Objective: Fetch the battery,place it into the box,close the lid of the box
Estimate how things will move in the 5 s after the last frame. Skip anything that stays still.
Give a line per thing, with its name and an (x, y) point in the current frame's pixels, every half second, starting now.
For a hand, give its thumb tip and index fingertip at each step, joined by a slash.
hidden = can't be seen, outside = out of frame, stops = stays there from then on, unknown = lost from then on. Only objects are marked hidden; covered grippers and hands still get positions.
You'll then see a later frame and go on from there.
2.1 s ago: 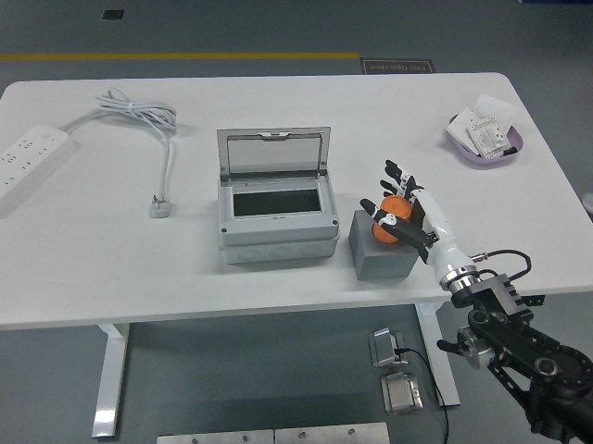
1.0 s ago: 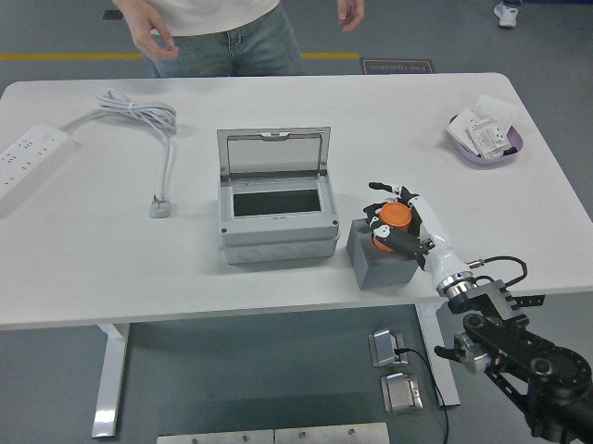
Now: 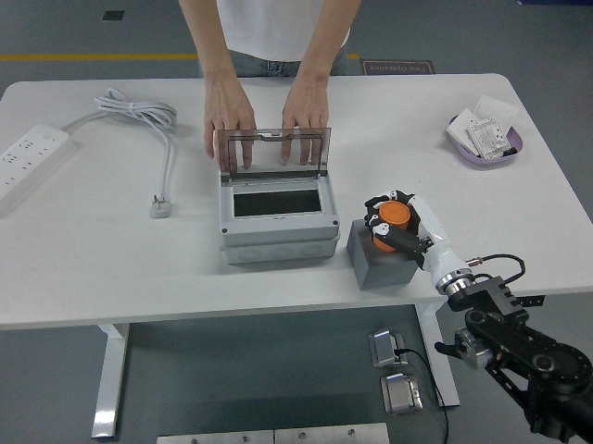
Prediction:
orange cylindrical battery: (391, 226) (381, 198) (336, 187) (305, 180) (296, 171) (294, 172) (294, 179) (293, 186) (286, 199) hidden hidden
black and white robot hand: (369, 214)/(367, 203) (355, 185)/(349, 172) (304, 181)/(299, 173) (274, 184)/(268, 174) (267, 179)/(259, 168) (265, 179)/(257, 169) (264, 184)/(257, 174) (261, 184)/(252, 167) (260, 184)/(249, 152) (273, 159)/(263, 122) (266, 92)/(262, 51)
human hand on the right: (285, 137)/(284, 163) (278, 130)/(282, 166) (279, 127)/(282, 165) stops

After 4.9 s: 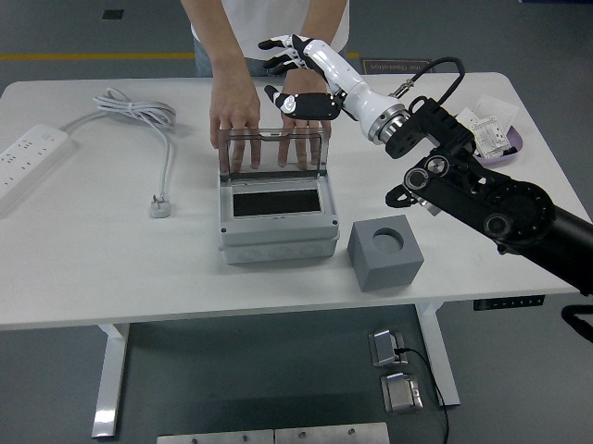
transparent hinged box lid: (273, 153) (273, 153) (273, 154) (273, 162) (272, 177) (272, 195) stops
black and white robot hand: (267, 88)/(260, 45) (260, 108)/(271, 71) (260, 128)/(271, 101) (260, 152)/(271, 128) (261, 180)/(269, 153) (274, 189)/(281, 163) (320, 173)/(328, 151) (430, 161)/(428, 136) (520, 168)/(500, 137) (531, 162)/(505, 132) (540, 157)/(512, 129)
human hand on the left: (258, 139)/(255, 166) (258, 139)/(255, 166) (257, 139)/(255, 166) (256, 139)/(255, 166) (255, 139)/(256, 166) (229, 116)/(230, 142) (135, 29)/(125, 45) outside outside outside outside
human hand on the right: (283, 124)/(282, 166) (283, 124)/(282, 166) (283, 124)/(282, 166) (283, 124)/(283, 165) (282, 124)/(282, 162) (276, 123)/(282, 160) (203, 116)/(213, 149) (1, 79)/(7, 102) outside outside outside

